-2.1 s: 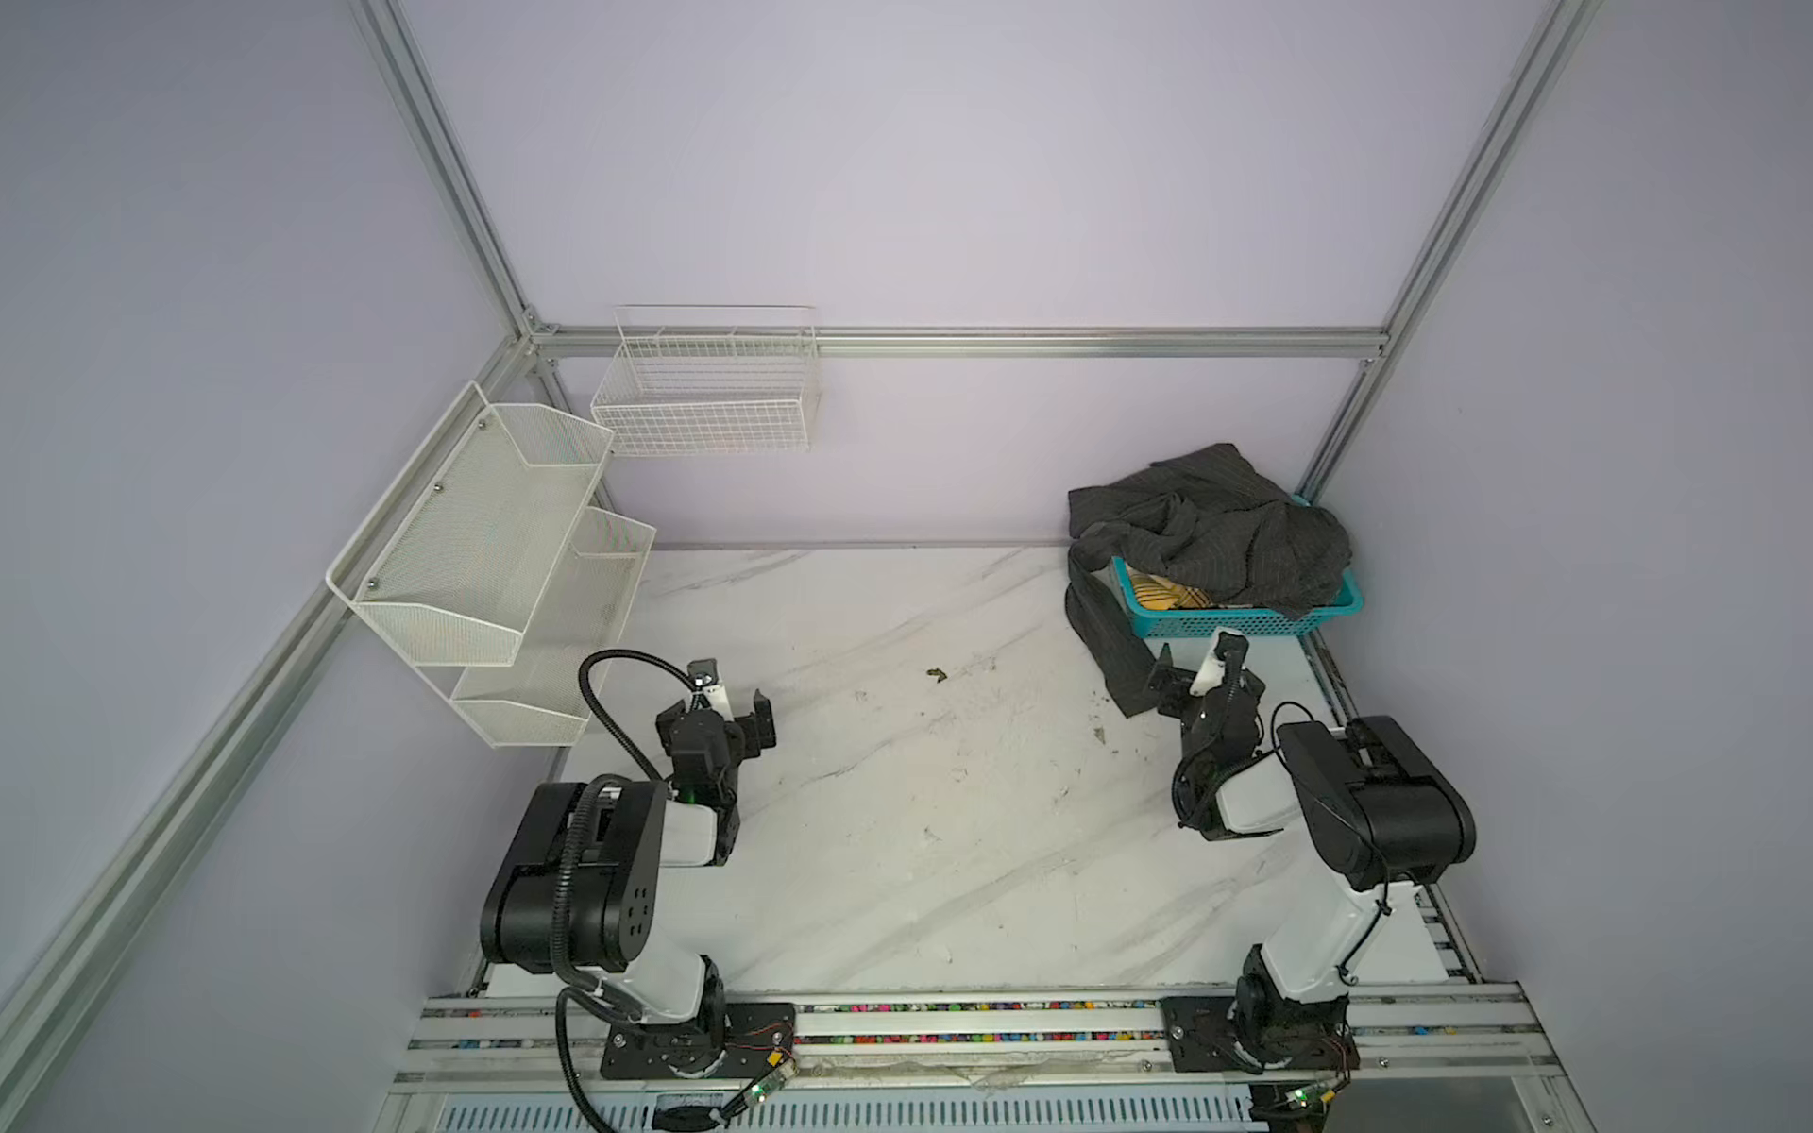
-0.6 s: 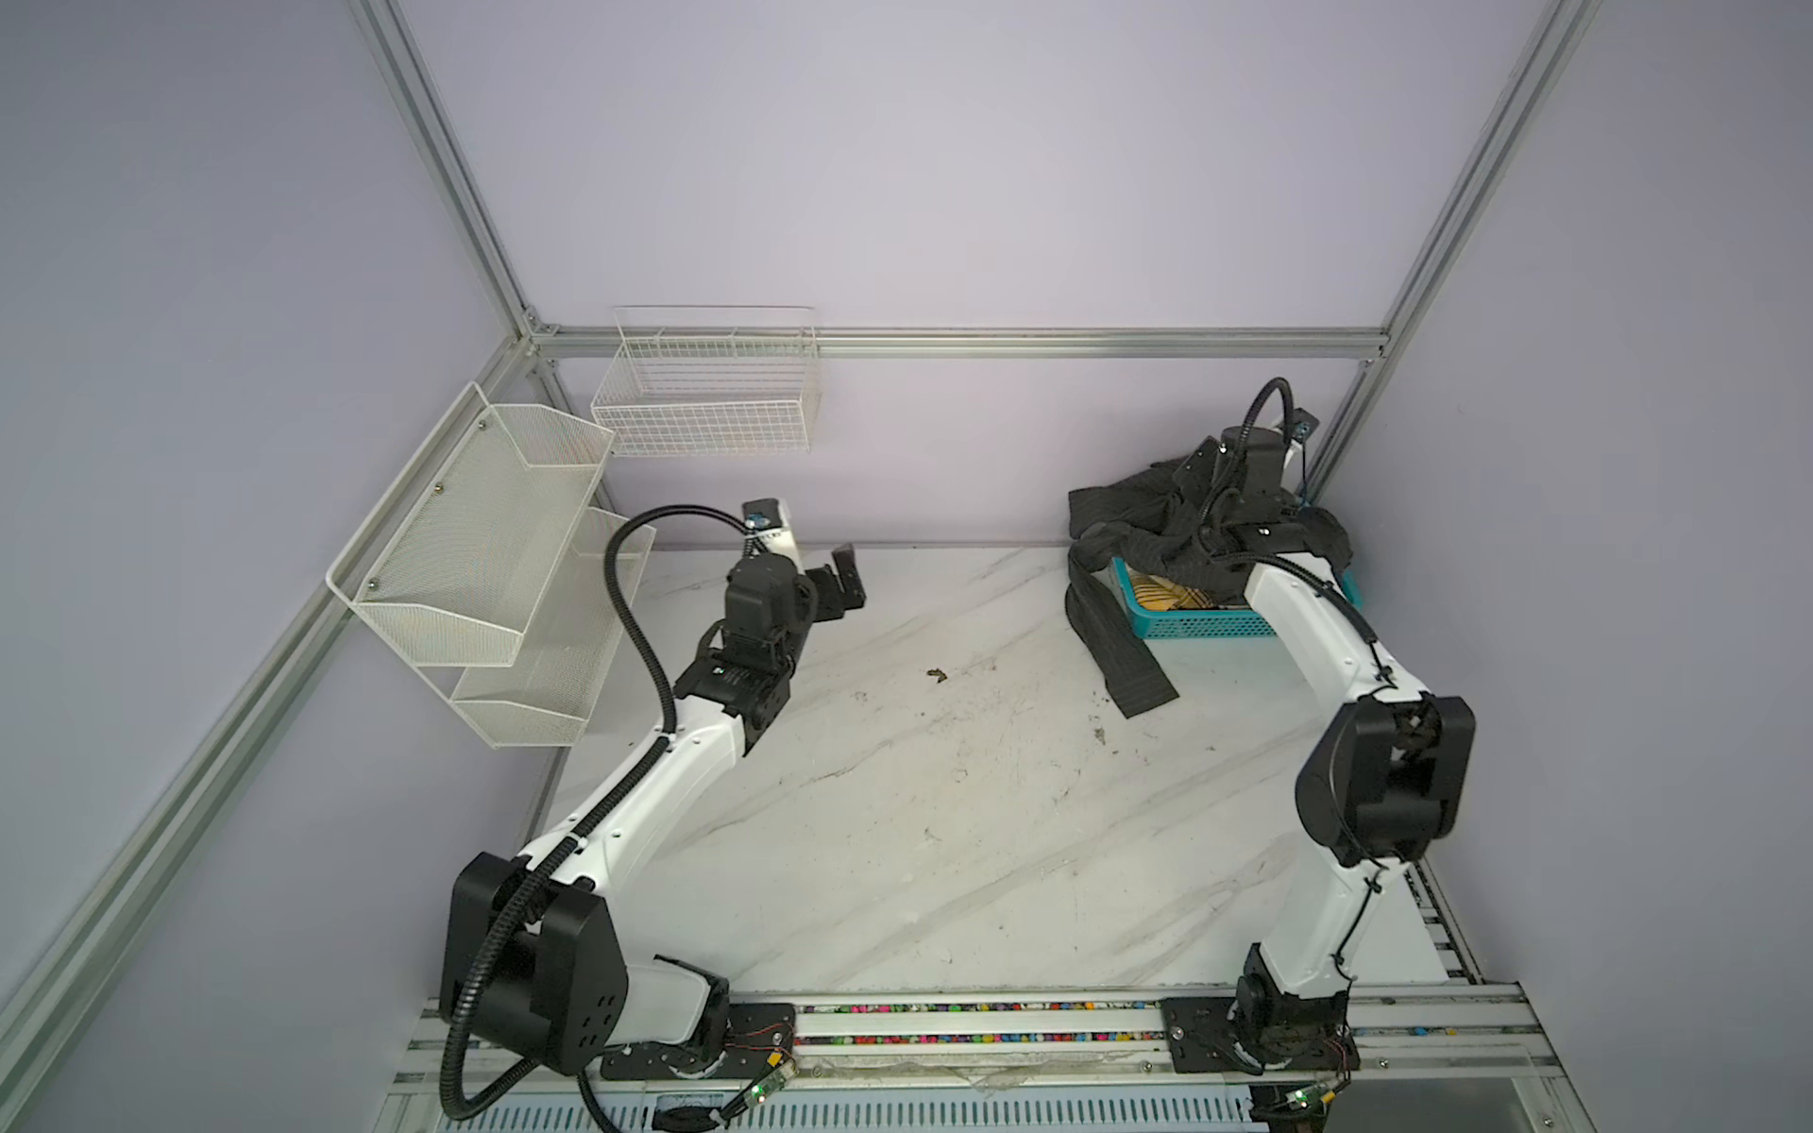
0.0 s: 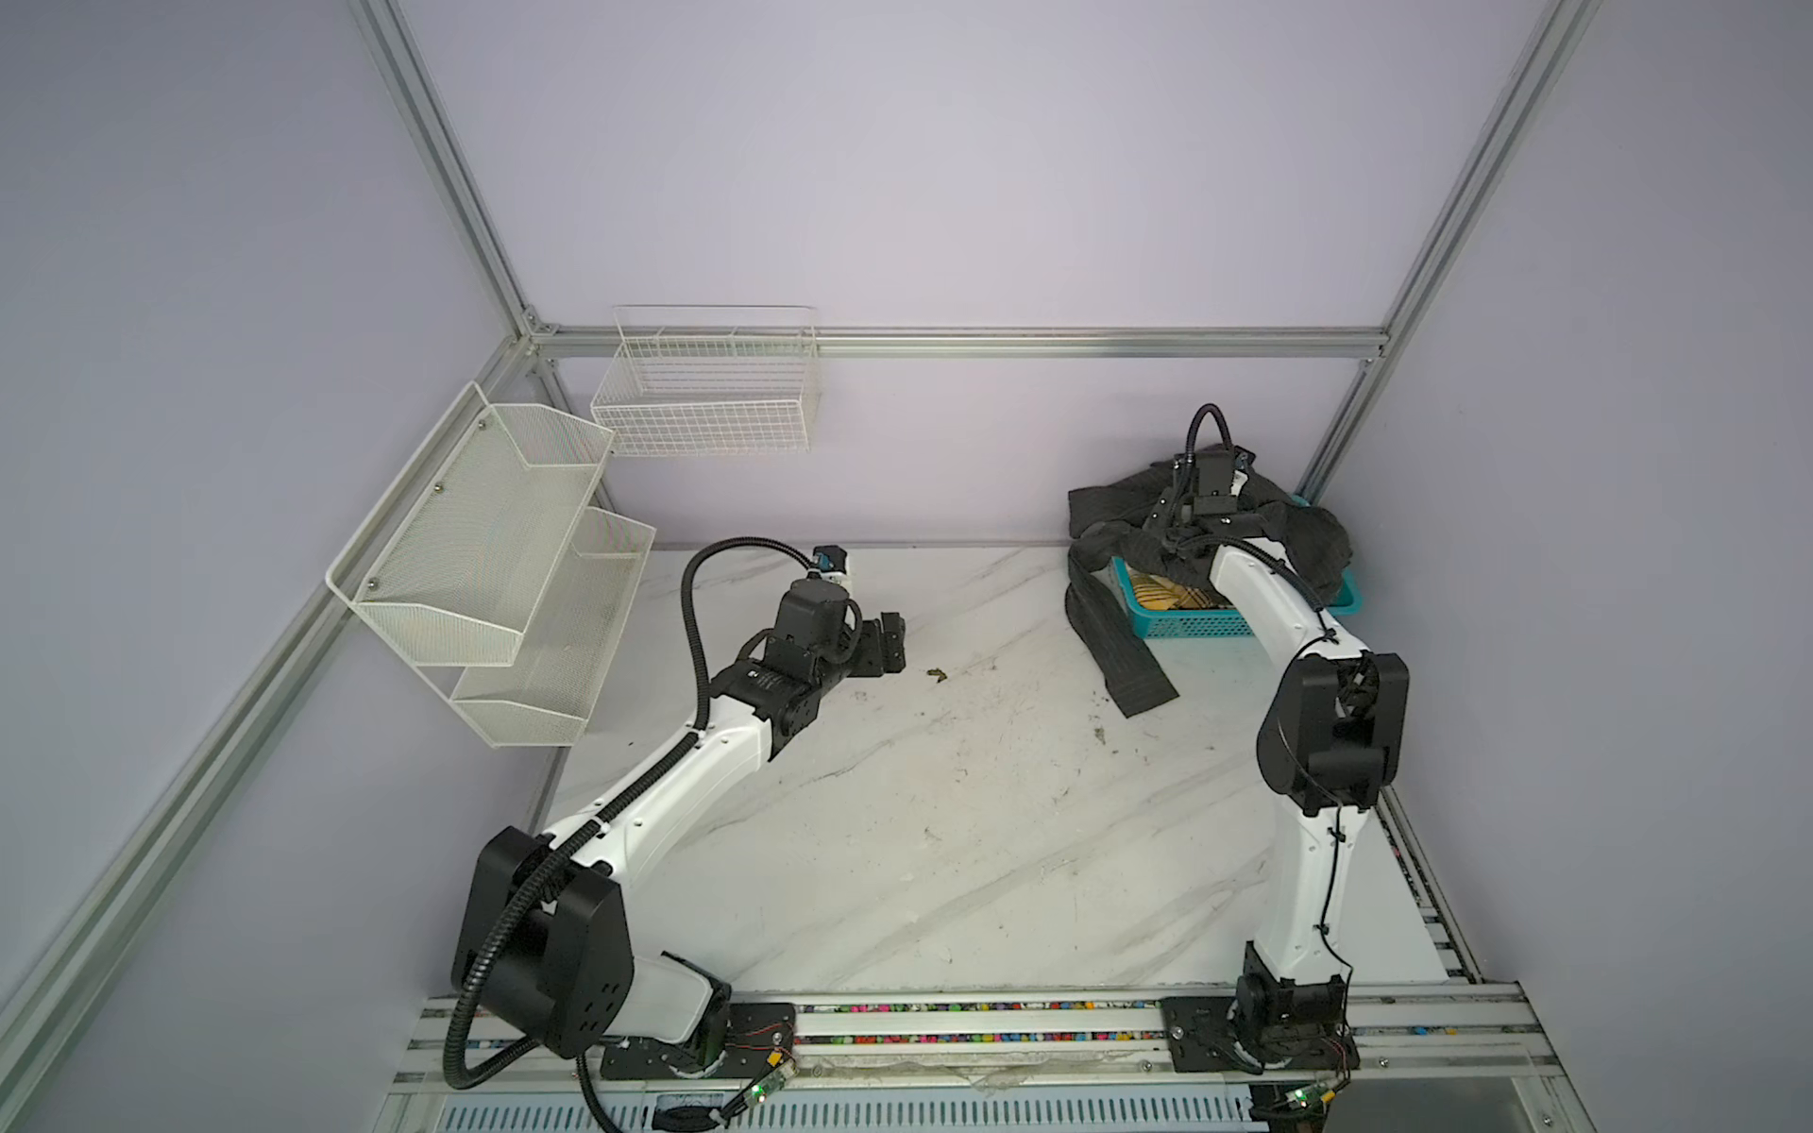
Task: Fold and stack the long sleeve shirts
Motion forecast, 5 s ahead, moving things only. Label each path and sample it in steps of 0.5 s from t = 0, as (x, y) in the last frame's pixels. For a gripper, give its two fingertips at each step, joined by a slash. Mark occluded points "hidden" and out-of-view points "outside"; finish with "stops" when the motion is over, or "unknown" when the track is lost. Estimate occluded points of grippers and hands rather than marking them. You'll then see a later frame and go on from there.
dark grey long sleeve shirt: (1190, 544) (1190, 544) (1154, 539) (966, 671) (903, 719) (904, 719) (896, 709) (898, 708) (892, 697) (876, 651) (878, 639)
robot's left gripper: (840, 626)/(903, 625) (847, 647)/(903, 646) (846, 643)/(902, 642) (713, 569)/(782, 544) (765, 727)/(835, 707) (725, 757)/(794, 728) (729, 830)/(791, 784) (760, 824)/(803, 775) (766, 716)/(767, 716) (749, 523)/(750, 522) (762, 519)/(762, 519)
robot's right gripper: (1169, 512)/(1215, 536) (1145, 528)/(1163, 535) (1118, 484)/(1118, 484) (867, 666)/(875, 662) (949, 744)/(993, 743) (940, 751)/(956, 752) (961, 628)/(986, 631) (960, 694)/(987, 690) (975, 680)/(1028, 680) (938, 763)/(982, 761) (901, 726)/(928, 736)

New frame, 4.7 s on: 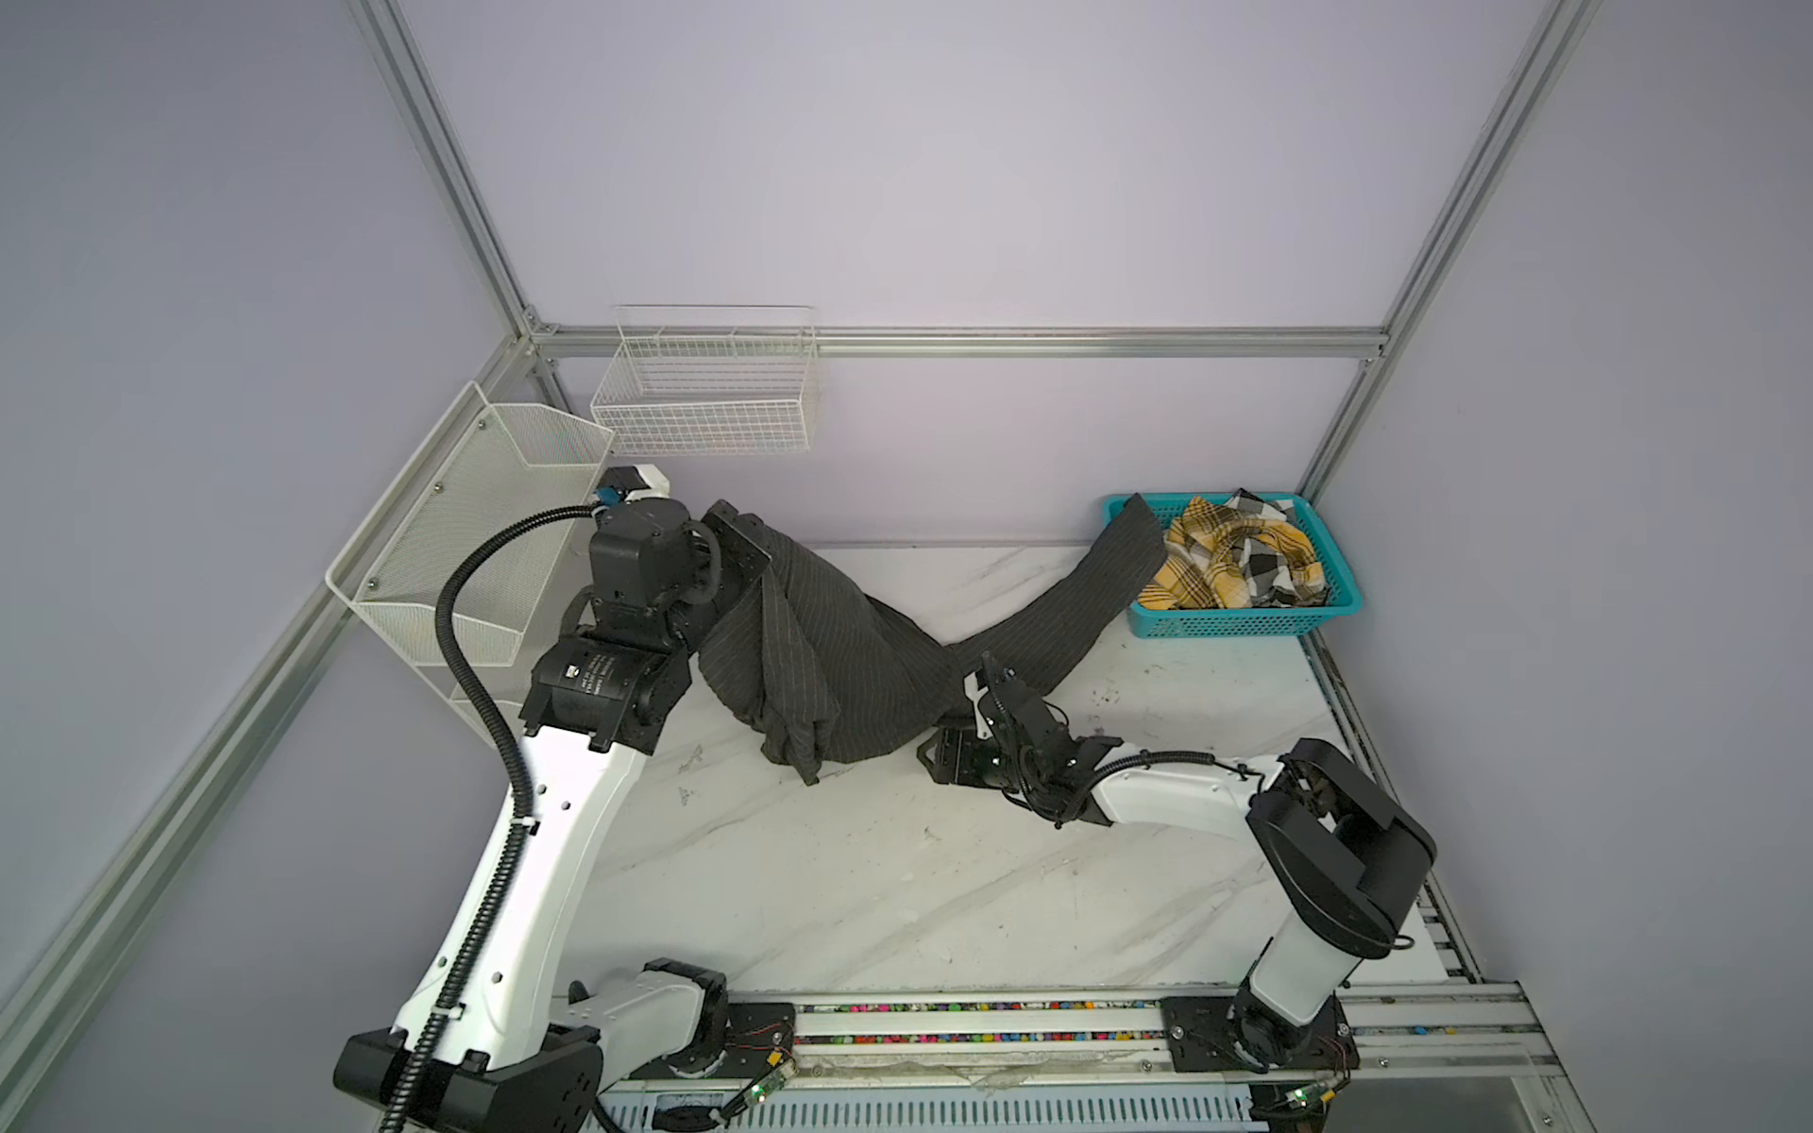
dark grey long sleeve shirt: (878, 646) (878, 634) (880, 668) (879, 713) (876, 727) (875, 728) (877, 726) (878, 727) (894, 732) stops
robot's left gripper: (760, 520)/(760, 519) (756, 524)/(757, 524) (709, 644)/(709, 643) (719, 724)/(719, 723) (705, 737)/(705, 737) (708, 755)/(708, 755) (716, 755)/(716, 754) (739, 738)/(739, 737) stops
robot's right gripper: (921, 752)/(958, 757) (943, 706)/(943, 706) (1024, 499)/(1024, 499) (948, 661)/(984, 656) (996, 652)/(1019, 656) (990, 658)/(1008, 664) (1004, 697)/(1037, 705) (999, 778)/(1023, 778) (1188, 765)/(1188, 766) (1109, 661)/(1141, 678) (991, 685)/(1012, 690)

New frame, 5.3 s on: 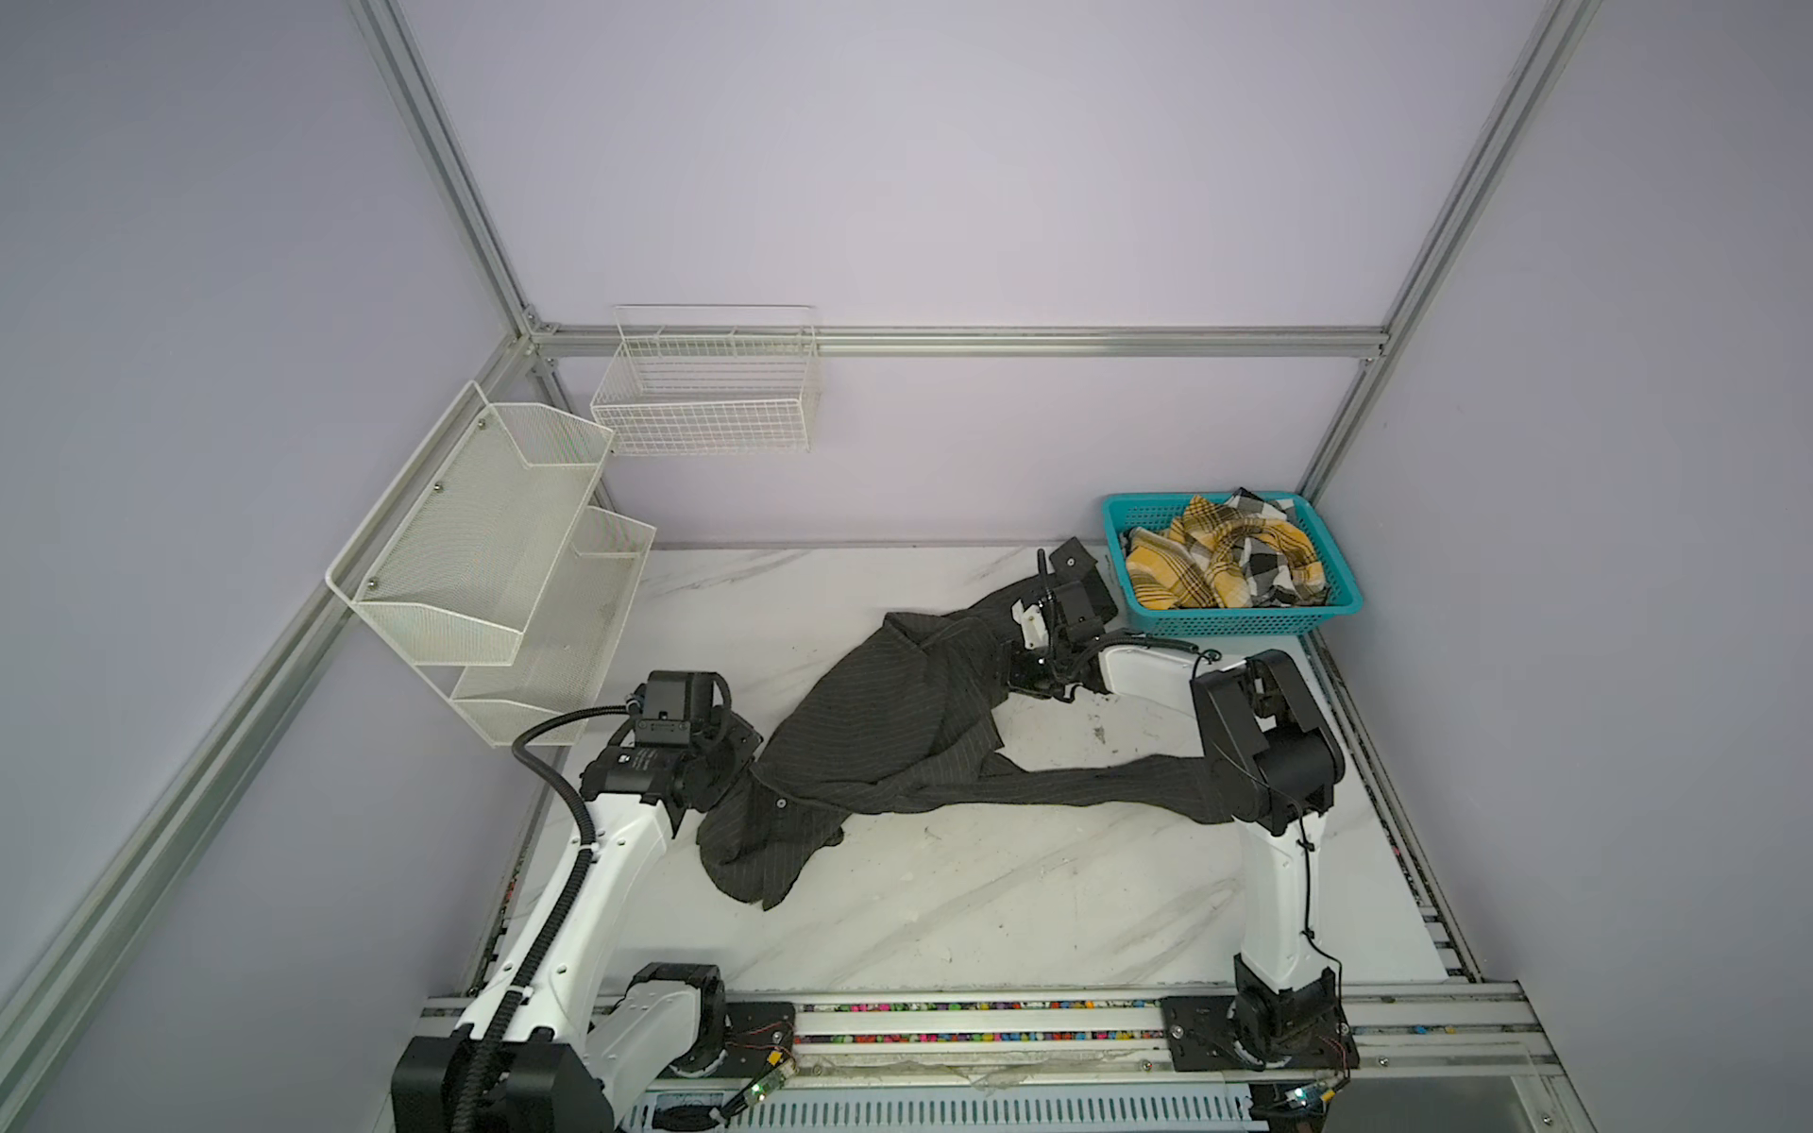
dark grey long sleeve shirt: (901, 736) (901, 736) (899, 606) (910, 630) (900, 693) (901, 669) (900, 621) (873, 672) (877, 678) (898, 700) (909, 705)
robot's left gripper: (743, 750)/(743, 750) (733, 750)/(733, 750) (663, 532)/(663, 531) (677, 632)/(678, 632) (736, 725)/(737, 725) (705, 611)/(705, 610) (761, 735)/(761, 734) (760, 769)/(785, 731) (702, 742)/(729, 703) (726, 731)/(748, 699) (718, 748)/(750, 704)
robot's right gripper: (982, 678)/(1001, 682) (999, 675)/(999, 675) (1121, 414)/(1121, 414) (1110, 495)/(1110, 495) (1095, 606)/(1095, 606) (1073, 519)/(1073, 519) (1055, 587)/(1080, 608) (917, 778)/(958, 769) (909, 799)/(936, 792) (1135, 806)/(1135, 806) (1065, 692)/(1112, 709)

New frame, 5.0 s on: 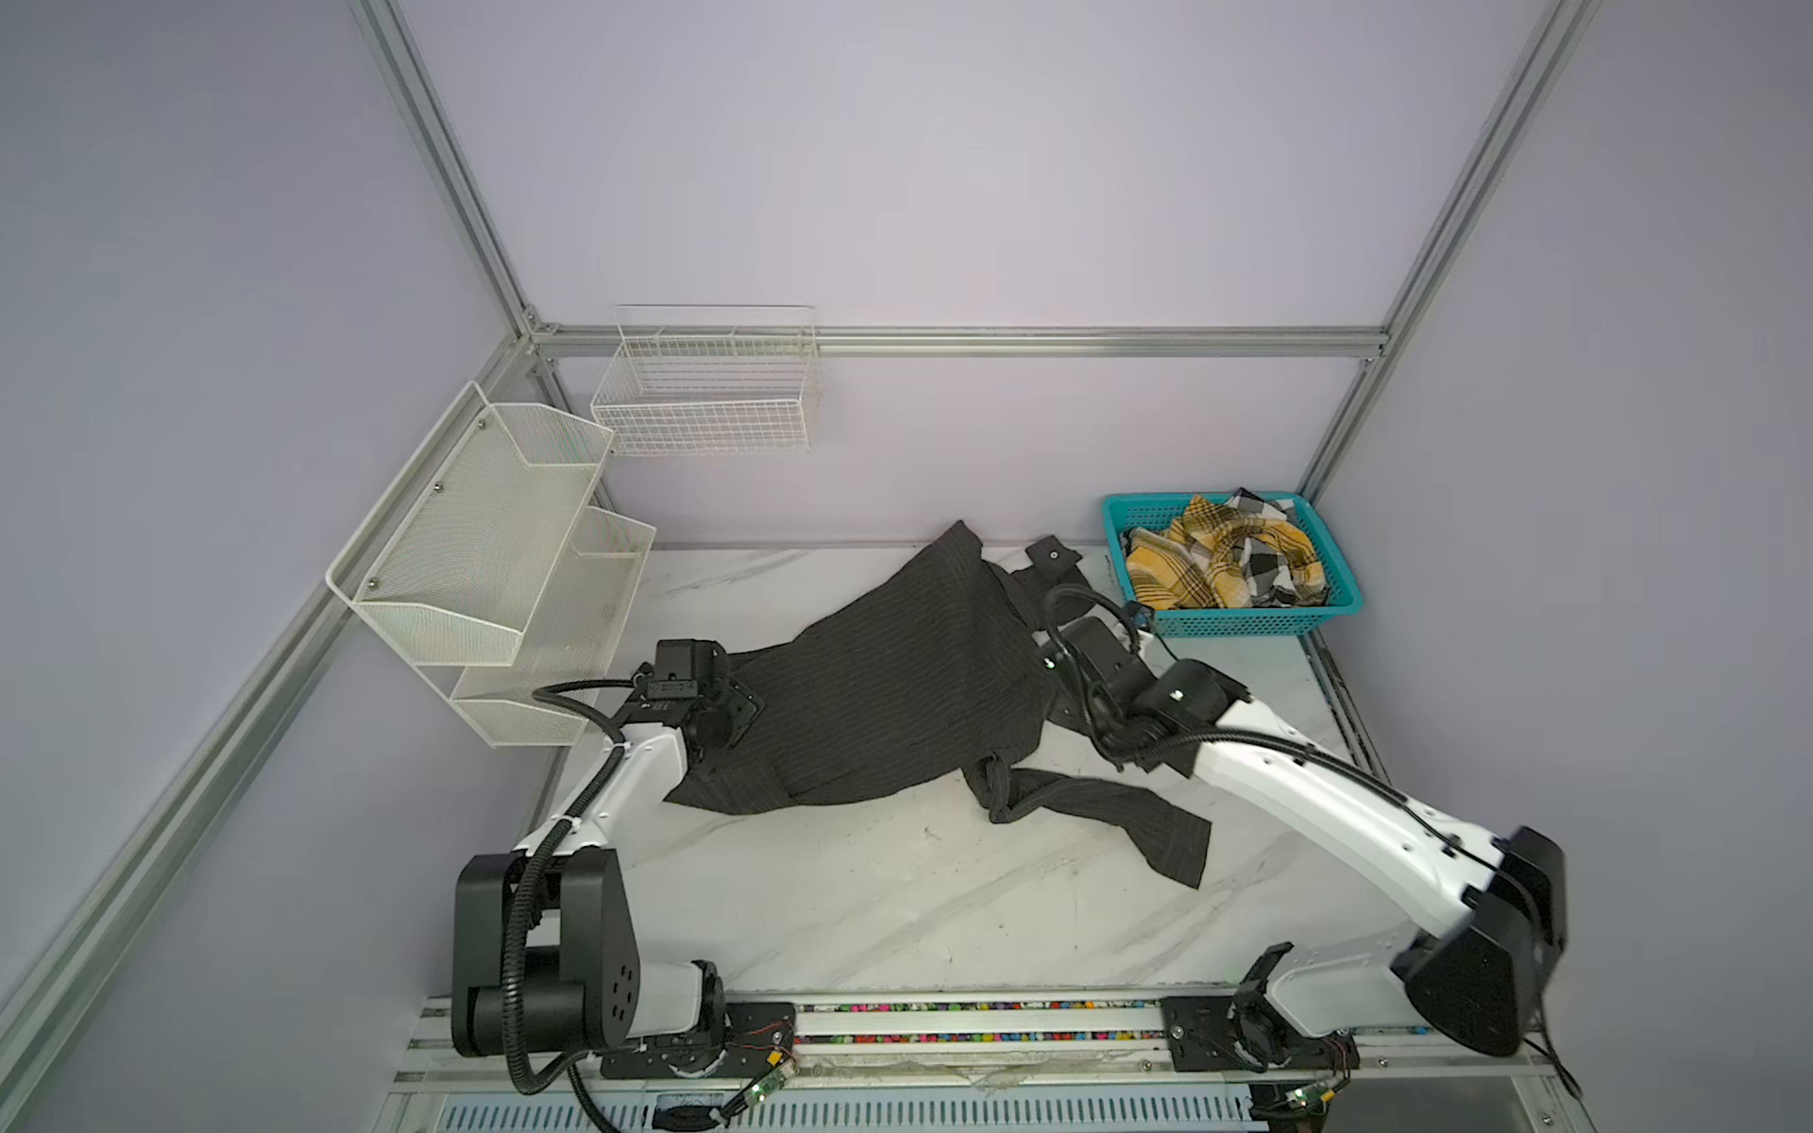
dark grey long sleeve shirt: (909, 705) (909, 705) (970, 748) (974, 739) (974, 740) (970, 742) (957, 749) (943, 765) (938, 765) (949, 804) (949, 804)
robot's left gripper: (718, 748)/(750, 704) (738, 761)/(764, 731) (765, 751)/(790, 724) (779, 702)/(810, 677) (817, 784)/(865, 759) (813, 841)/(838, 832) (753, 870)/(769, 853) (702, 861)/(750, 807) (751, 699)/(768, 688) (790, 734)/(791, 733) (758, 656)/(782, 644)
robot's right gripper: (1065, 692)/(1112, 709) (979, 702)/(1004, 705) (1080, 767)/(1108, 777) (1019, 713)/(1045, 717) (978, 721)/(1000, 724) (977, 724)/(999, 728) (982, 730)/(1001, 733) (983, 698)/(1008, 703) (993, 674)/(1010, 678) (1018, 741)/(1029, 743) (1002, 705)/(1018, 708)

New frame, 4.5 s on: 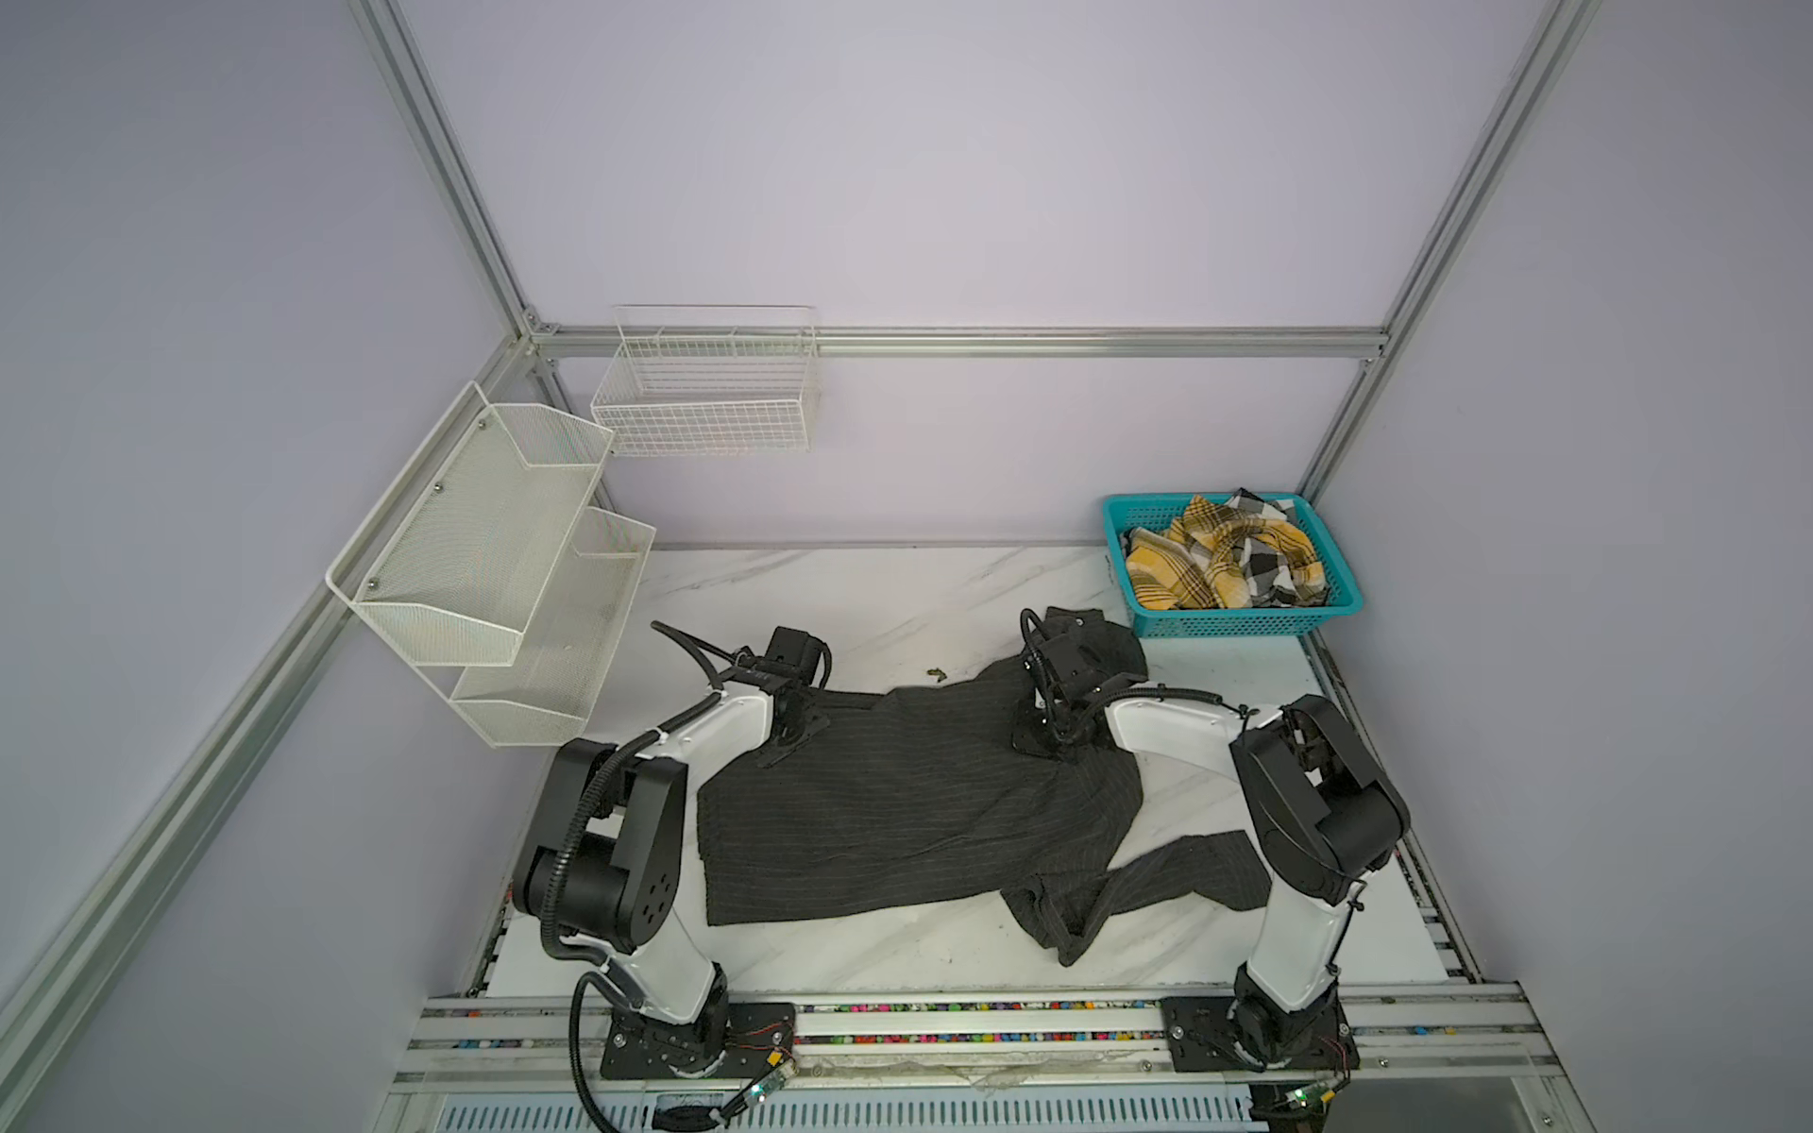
dark grey long sleeve shirt: (949, 804) (949, 804) (949, 804) (946, 796) (932, 770) (928, 777) (927, 793) (924, 819) (926, 819) (932, 807) (936, 779)
robot's left gripper: (790, 734)/(791, 733) (758, 656)/(782, 644) (758, 699)/(782, 688) (768, 675)/(768, 675) (712, 564)/(729, 552) (736, 638)/(768, 616) (750, 729)/(778, 707) (710, 822)/(743, 793) (738, 643)/(780, 614) (751, 674)/(793, 651) (732, 678)/(775, 654)
robot's right gripper: (1018, 741)/(1029, 743) (1002, 705)/(1018, 708) (1015, 718)/(1031, 722) (1078, 749)/(1095, 756) (1072, 744)/(1100, 755) (1049, 671)/(1075, 679) (1000, 683)/(1017, 686) (1011, 707)/(1042, 711) (1037, 658)/(1065, 661) (1047, 629)/(1047, 629) (1059, 572)/(1080, 579)

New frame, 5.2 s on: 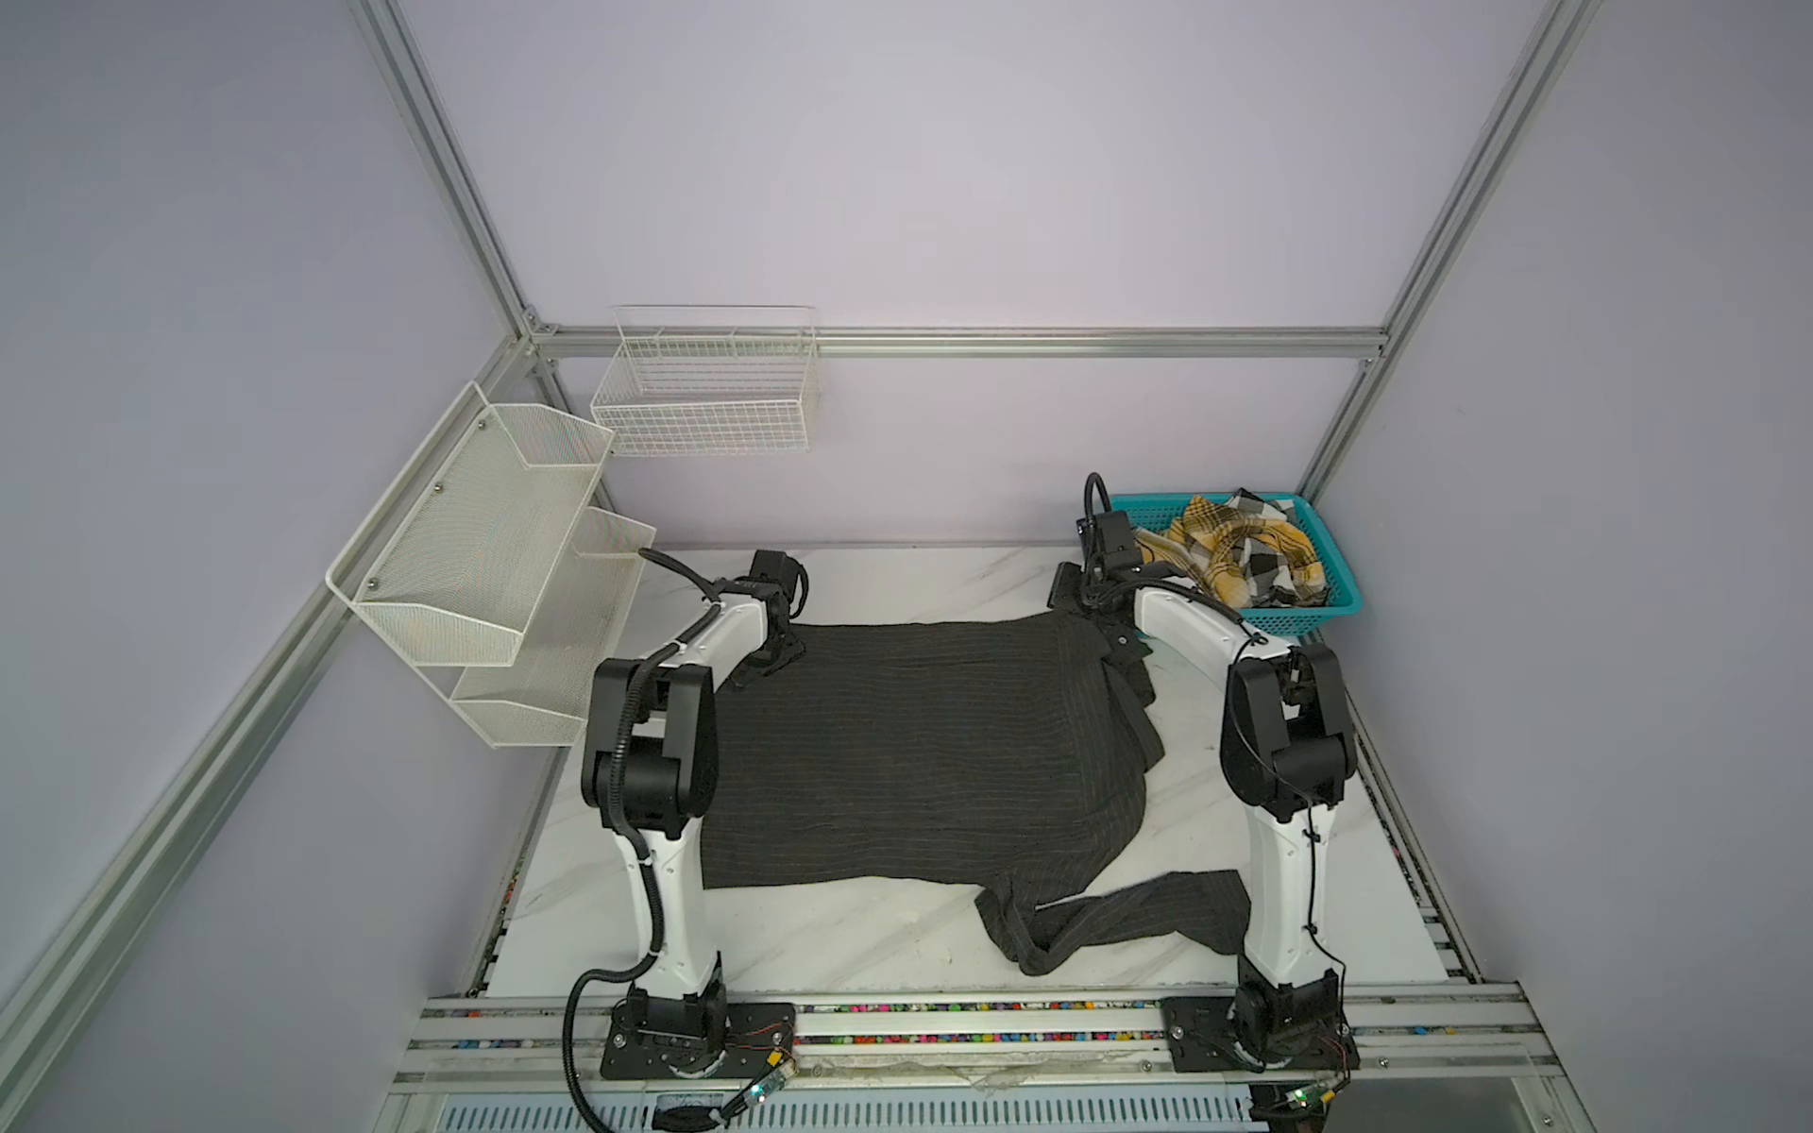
dark grey long sleeve shirt: (938, 768) (938, 768) (938, 725) (938, 725) (938, 725) (938, 725) (938, 725) (940, 723) (942, 721) stops
robot's left gripper: (736, 679)/(778, 655) (758, 698)/(792, 677) (741, 676)/(776, 651) (704, 746)/(750, 706) (702, 883)/(740, 840) (702, 881)/(726, 853) (712, 855)/(735, 825) (730, 845)/(730, 844) (724, 837)/(724, 837) (723, 769)/(723, 769) (706, 772)/(741, 731)
robot's right gripper: (1053, 590)/(1084, 599) (1049, 728)/(1065, 731) (1022, 649)/(1042, 654) (1054, 704)/(1097, 710) (1106, 770)/(1138, 781) (1106, 776)/(1124, 785) (1102, 775)/(1116, 783) (1102, 775)/(1112, 781) (1125, 762)/(1125, 762) (1096, 683)/(1096, 683) (1056, 652)/(1088, 665)

